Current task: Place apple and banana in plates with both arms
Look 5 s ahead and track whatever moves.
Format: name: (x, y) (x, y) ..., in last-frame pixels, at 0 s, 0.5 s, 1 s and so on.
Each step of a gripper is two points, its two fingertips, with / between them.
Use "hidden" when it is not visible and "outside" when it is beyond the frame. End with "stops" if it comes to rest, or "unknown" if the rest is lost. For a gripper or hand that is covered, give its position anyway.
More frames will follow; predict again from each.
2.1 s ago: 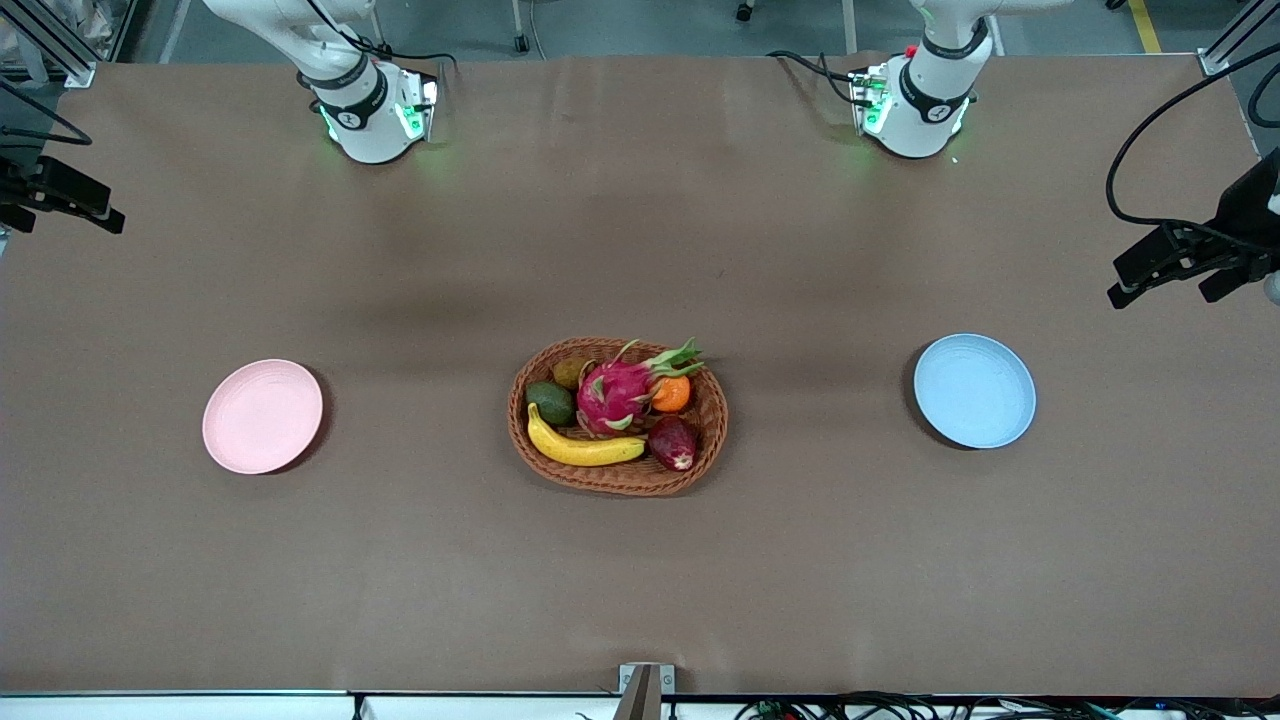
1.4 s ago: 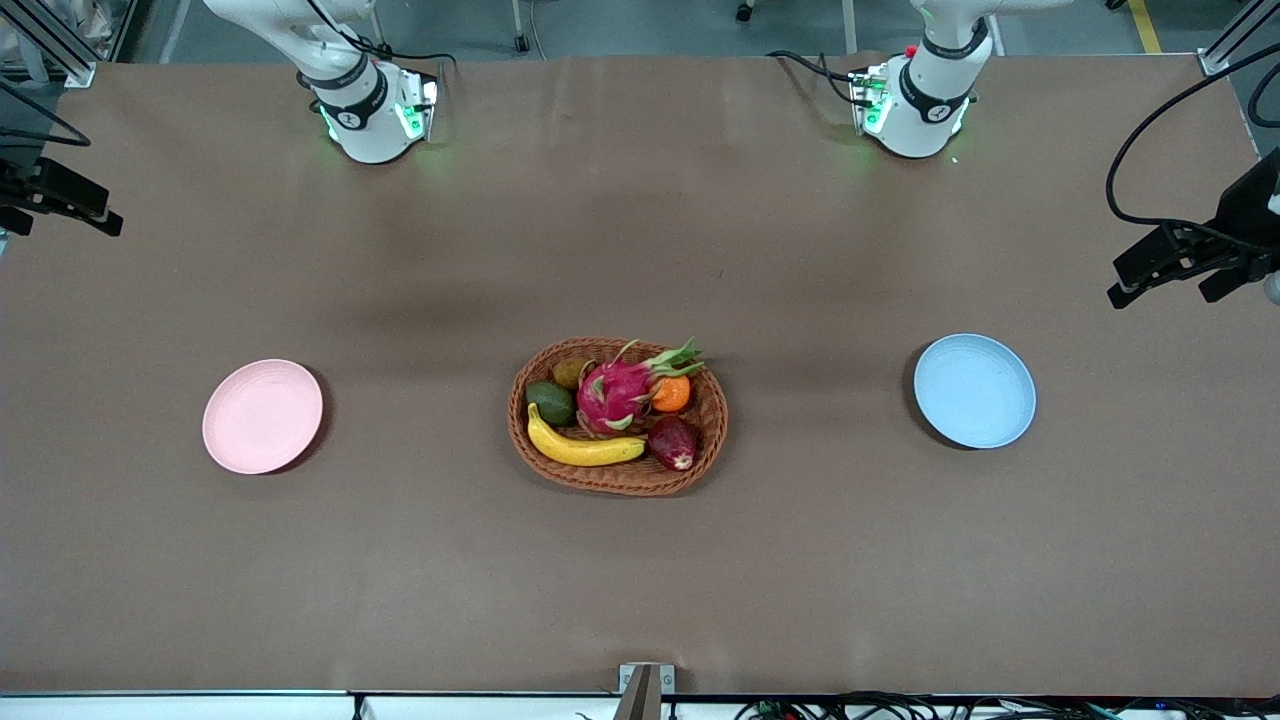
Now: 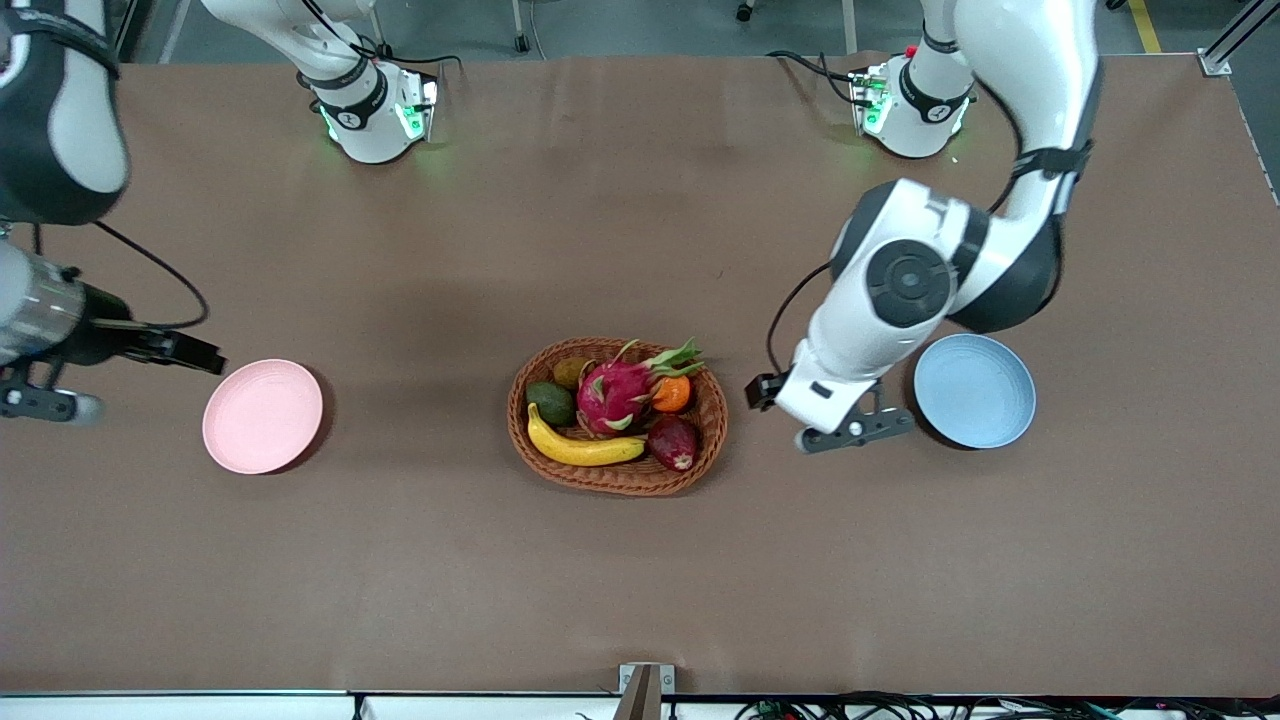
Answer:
yellow banana: (580, 446) (580, 446) (580, 446) (580, 446) (580, 446) (580, 446) (585, 452) (587, 455) (581, 448) (553, 434) (433, 423)
dark red apple: (674, 444) (674, 444) (674, 444) (674, 444) (674, 444) (676, 445) (724, 462) (822, 470) (941, 418) (981, 392) (977, 391)
robot's left gripper: (761, 406)/(824, 393) (675, 442)/(730, 423) (647, 448)/(698, 432) (647, 449)/(698, 433) (649, 455)/(697, 440) (649, 454)/(688, 440) (658, 458)/(699, 442) (799, 478)/(842, 457) (923, 423)/(965, 408) (964, 400)/(1005, 388) (957, 401)/(996, 389)
robot's right gripper: (157, 357)/(225, 368) (358, 392)/(414, 417) (454, 413)/(505, 438) (506, 420)/(547, 441) (518, 417)/(551, 435) (524, 417)/(551, 431) (532, 416)/(551, 427) (537, 418)/(549, 425) (530, 413)/(540, 419) (518, 400)/(527, 406) (394, 401)/(404, 405)

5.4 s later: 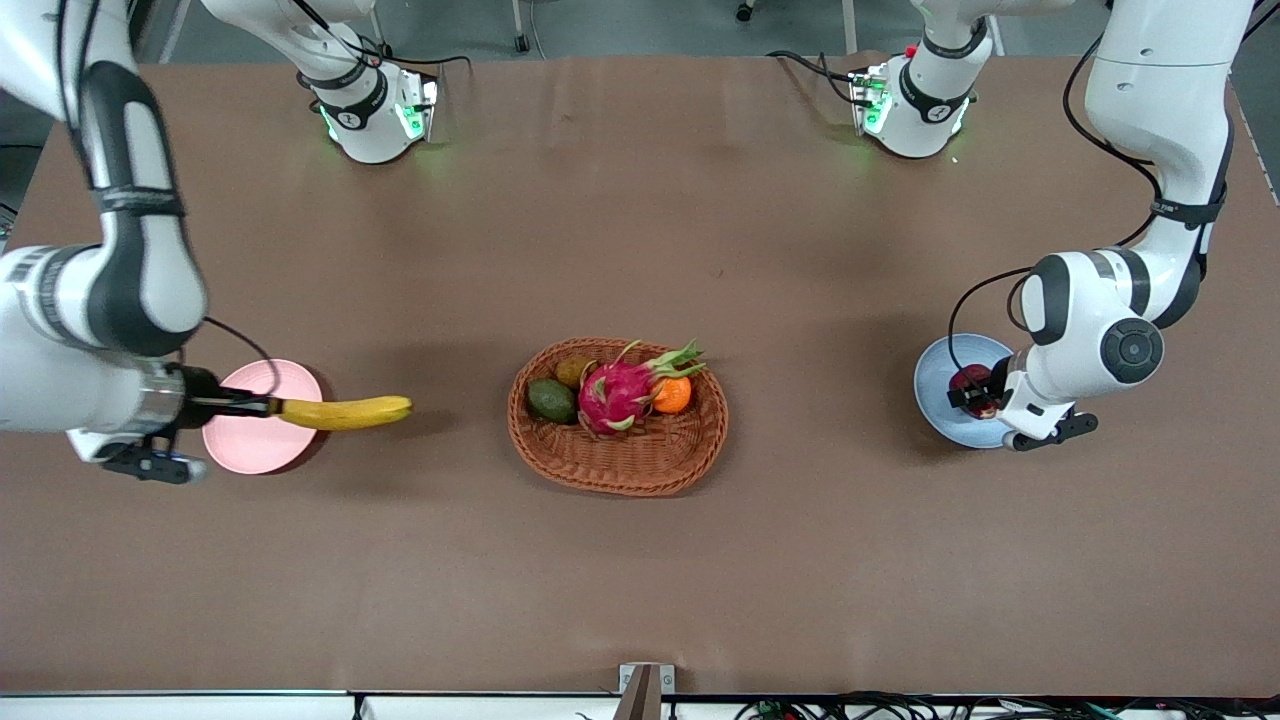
yellow banana: (342, 414) (312, 412) (282, 409) (263, 411) (260, 418) stops
robot's left gripper: (956, 399)/(995, 387) (974, 399)/(1028, 387) (1044, 377)/(1109, 368) (1115, 320)/(1193, 314) (1175, 292)/(1262, 287) (1156, 283)/(1242, 280) (1155, 283)/(1241, 280) (1153, 282)/(1239, 280) (1137, 282)/(1224, 282) (1143, 282)/(1230, 281) (1149, 282)/(1236, 281)
robot's right gripper: (267, 404)/(277, 406) (200, 392)/(208, 395) (197, 385)/(205, 388) (165, 393)/(203, 407) (93, 392)/(149, 397) (95, 358)/(167, 363) (93, 351)/(165, 356) (90, 343)/(163, 348) (85, 306)/(160, 309) (67, 255)/(144, 258) (57, 227)/(135, 230)

